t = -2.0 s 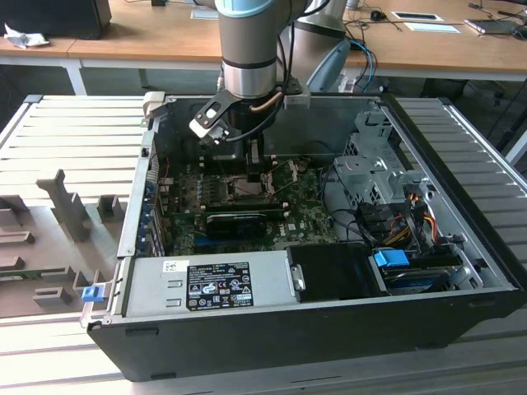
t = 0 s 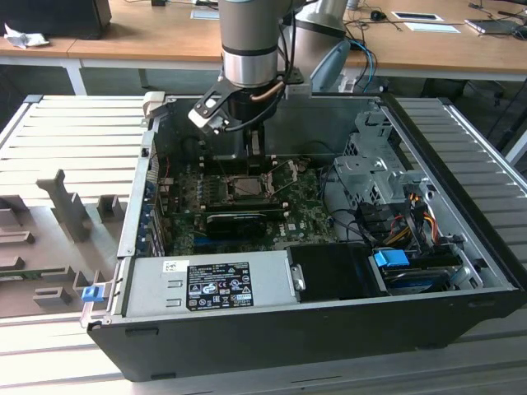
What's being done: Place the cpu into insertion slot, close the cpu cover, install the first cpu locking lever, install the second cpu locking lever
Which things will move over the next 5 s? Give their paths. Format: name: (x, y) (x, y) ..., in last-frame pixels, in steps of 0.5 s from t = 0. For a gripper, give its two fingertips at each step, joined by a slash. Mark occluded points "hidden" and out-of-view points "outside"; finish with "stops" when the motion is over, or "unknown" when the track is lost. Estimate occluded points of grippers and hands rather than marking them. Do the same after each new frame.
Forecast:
gripper: (256, 181)/(256, 180) (256, 179)/(256, 179) (256, 178)/(256, 178) (257, 177)/(257, 177) (259, 177)/(259, 177) (261, 176)/(261, 176) (261, 174)/(261, 173) (264, 173)/(264, 173) (266, 171)/(266, 171) (267, 170)/(267, 170) (271, 170)/(271, 169)

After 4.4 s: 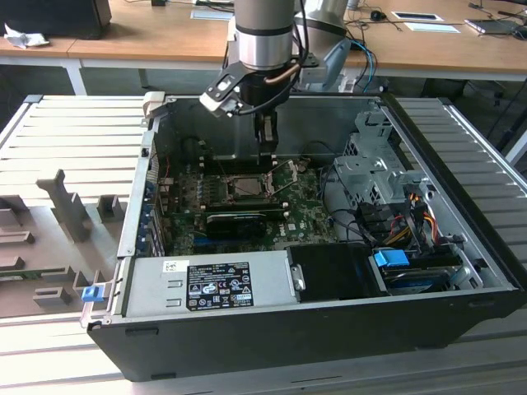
gripper: (267, 170)/(267, 170) (270, 170)/(270, 169) (273, 168)/(273, 168) (274, 167)/(274, 166) (277, 166)/(277, 166) (281, 165)/(281, 165) (286, 163)/(286, 163) (294, 164)/(294, 164) (300, 165)/(300, 165) stops

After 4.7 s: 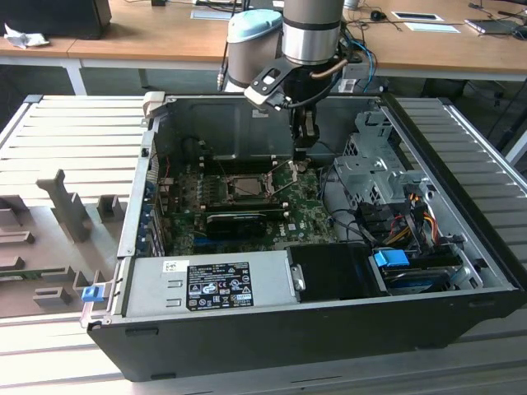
gripper: (302, 165)/(302, 165) (302, 165)/(302, 165) (303, 166)/(303, 166) (305, 169)/(305, 169) (309, 172)/(309, 172) (311, 175)/(311, 175) (309, 178)/(309, 178) (308, 178)/(308, 178) (308, 178)/(307, 178) (304, 178)/(304, 178) (299, 178)/(299, 178)

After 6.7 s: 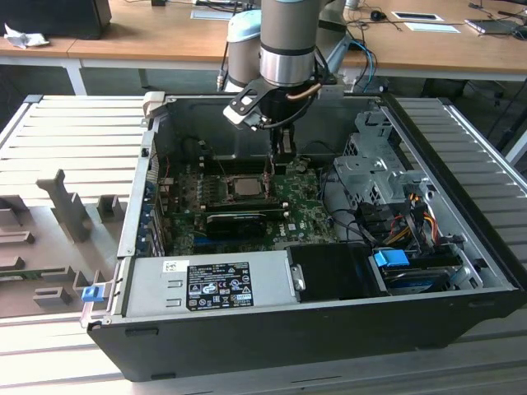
metal CPU socket cover: (268, 174) (259, 179) (251, 184) stops
gripper: (281, 179)/(281, 179) (278, 180)/(278, 179) (277, 180)/(276, 179) (275, 181)/(275, 181) (273, 182)/(273, 182) (270, 184)/(270, 184) (266, 187)/(266, 187) (262, 187)/(262, 187) (260, 187)/(260, 187) (257, 189)/(257, 189) (254, 190)/(254, 190)

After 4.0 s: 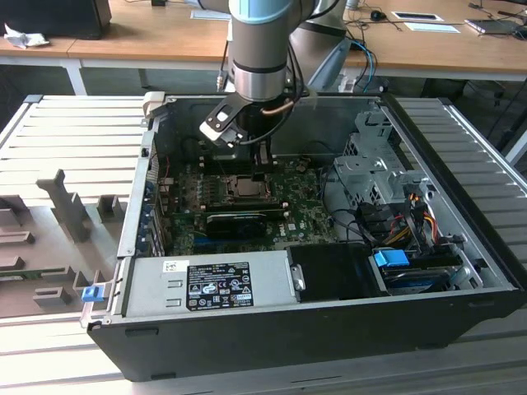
gripper: (260, 187)/(260, 187) (257, 189)/(257, 189) (254, 190)/(254, 190) (249, 192)/(249, 192) (244, 194)/(244, 194) (243, 198)/(243, 197) (242, 197)/(242, 197) (247, 194)/(246, 193) (252, 193)/(252, 193) stops

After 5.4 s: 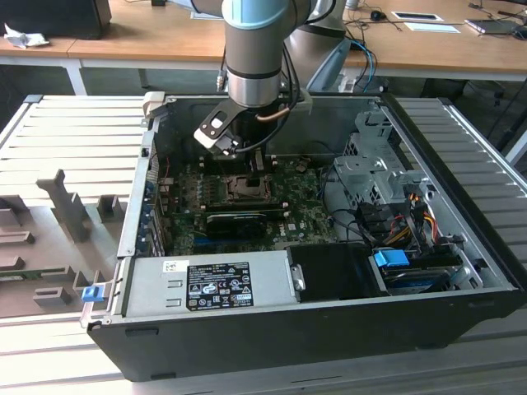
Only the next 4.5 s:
gripper: (255, 192)/(255, 192) (255, 192)/(255, 192) (255, 191)/(255, 191) (255, 191)/(255, 190) (255, 190)/(255, 189) (255, 188)/(255, 188) (255, 187)/(255, 187) (256, 183)/(256, 183) (256, 179)/(256, 179) (256, 173)/(256, 173)

